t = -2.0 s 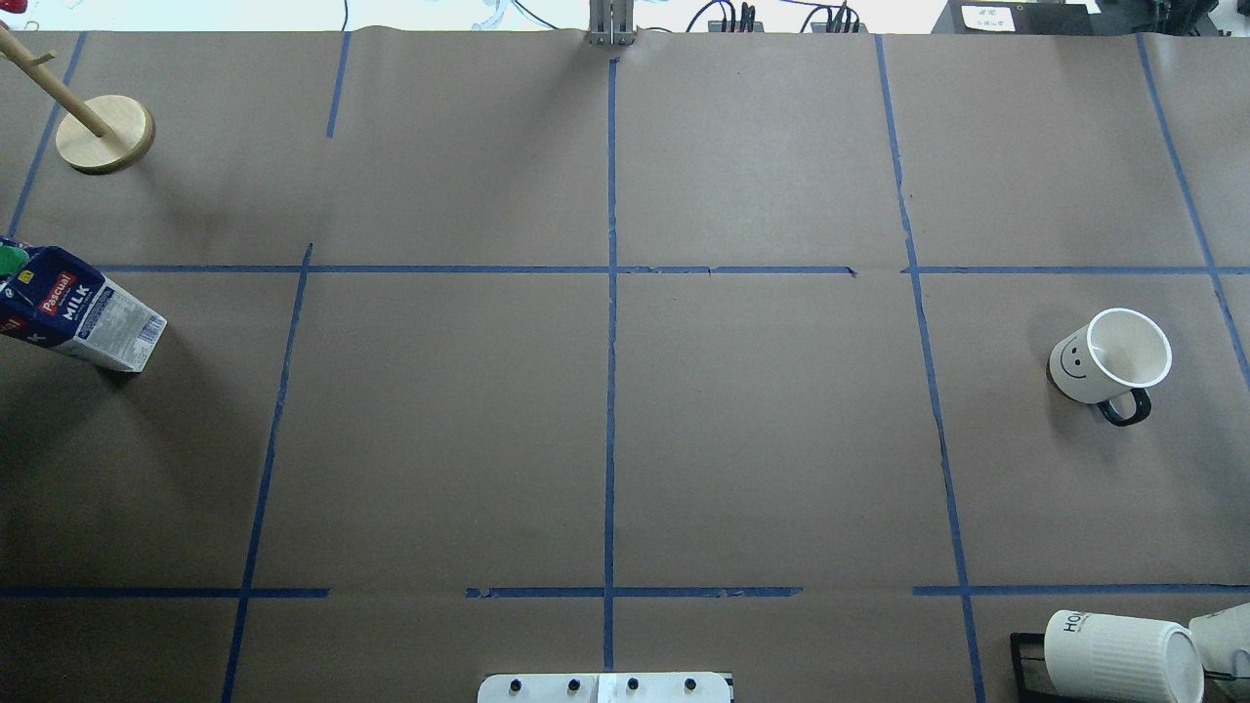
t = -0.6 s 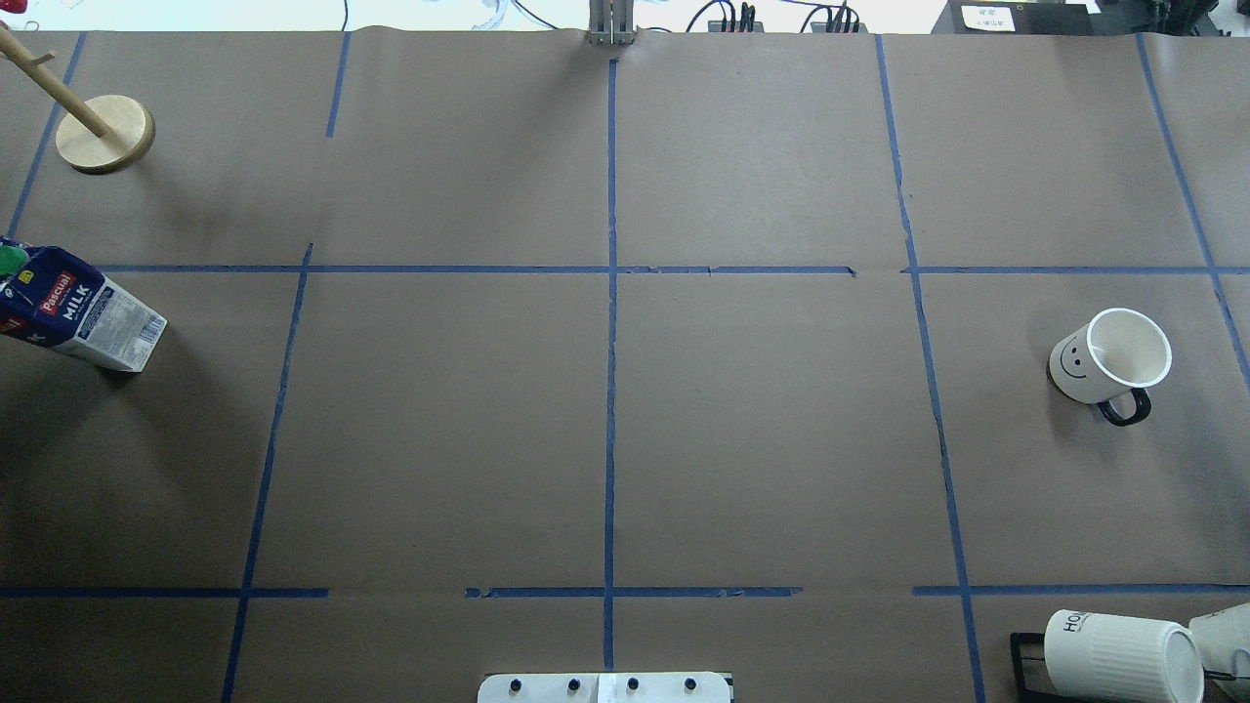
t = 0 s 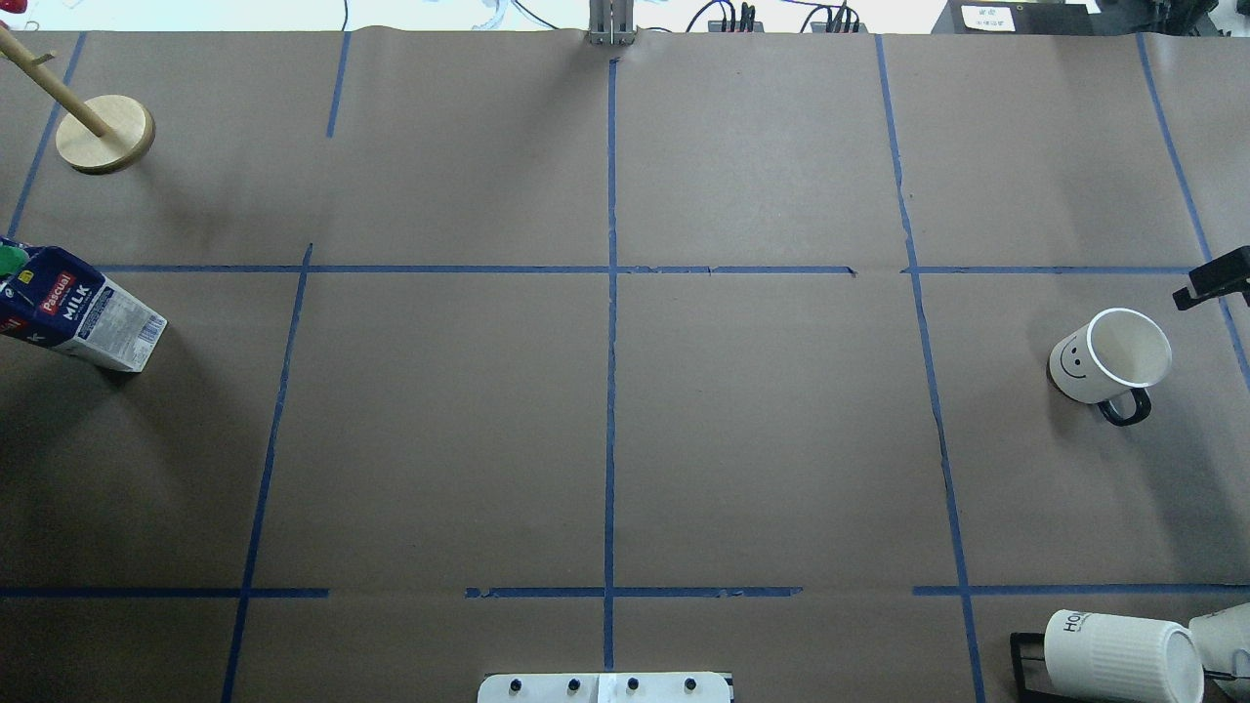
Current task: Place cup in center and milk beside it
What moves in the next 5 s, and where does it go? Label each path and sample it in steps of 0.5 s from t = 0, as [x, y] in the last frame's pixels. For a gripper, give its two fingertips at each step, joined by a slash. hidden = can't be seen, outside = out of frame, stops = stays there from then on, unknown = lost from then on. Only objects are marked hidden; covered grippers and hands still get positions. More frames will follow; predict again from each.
white mug with black handle: [1109, 359] [1109, 359] [1108, 359] [1060, 329] [784, 255] [672, 274] [661, 278] stops
robot's left gripper: outside outside outside outside outside outside outside outside outside/[8, 226] outside/[53, 265] [1, 277]/[73, 290]
robot's right gripper: [1176, 305]/[1241, 302] [1126, 336]/[1187, 331] [1133, 348]/[1152, 346] [1045, 293]/[1049, 293] [814, 251]/[818, 251] [703, 272]/[708, 273] [675, 267]/[696, 271] [769, 167]/[840, 192] [908, 176]/[978, 195] [913, 192]/[983, 208] [908, 199]/[978, 214]

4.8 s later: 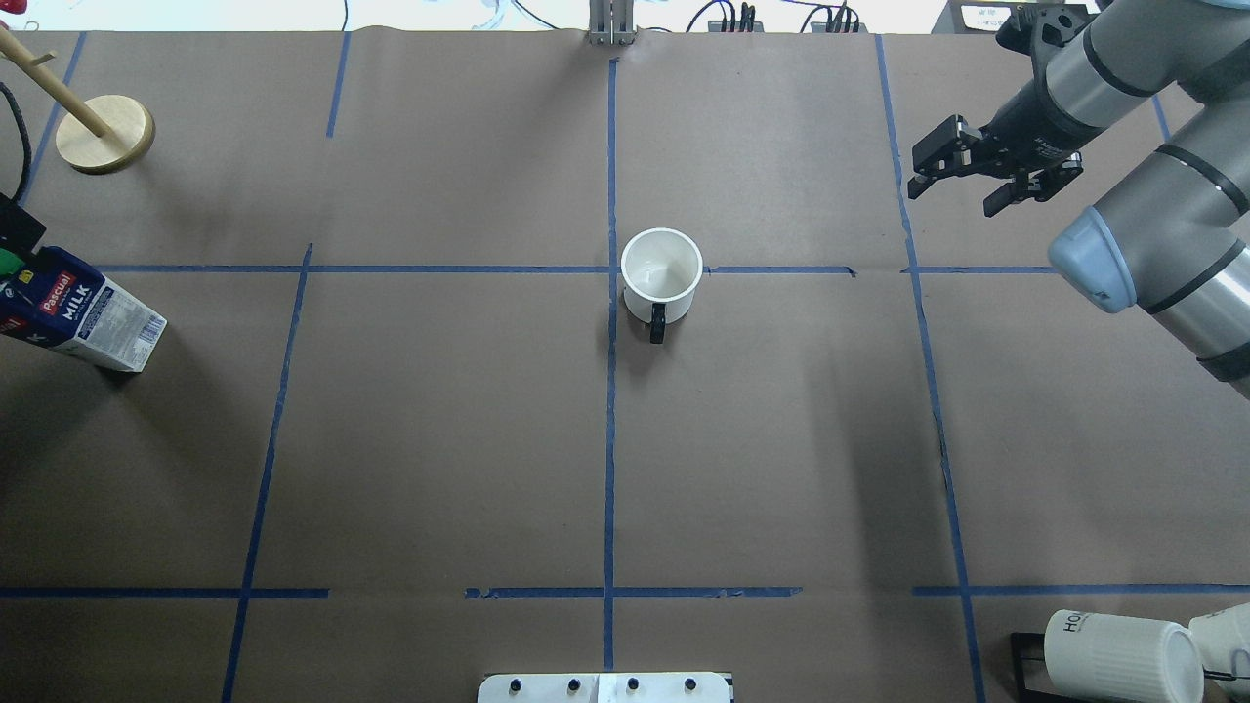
blue and white milk carton: [76, 309] [76, 309] [136, 273] [349, 279] [531, 313] [574, 312] [576, 308] stops
robot's left gripper: outside/[65, 280] [10, 288]/[80, 300] [80, 253]/[113, 257] [351, 271]/[388, 267] [540, 312]/[575, 308] [563, 308]/[598, 305] [546, 288]/[626, 280] [445, 222]/[536, 215] [108, 165]/[193, 187] outside outside
robot's right gripper: [910, 197]/[980, 212] [906, 200]/[975, 215] [907, 198]/[977, 213] [918, 195]/[988, 211] [923, 193]/[993, 208] [924, 193]/[995, 208] [926, 195]/[996, 210] [977, 193]/[1049, 208] [1215, 173]/outside outside outside

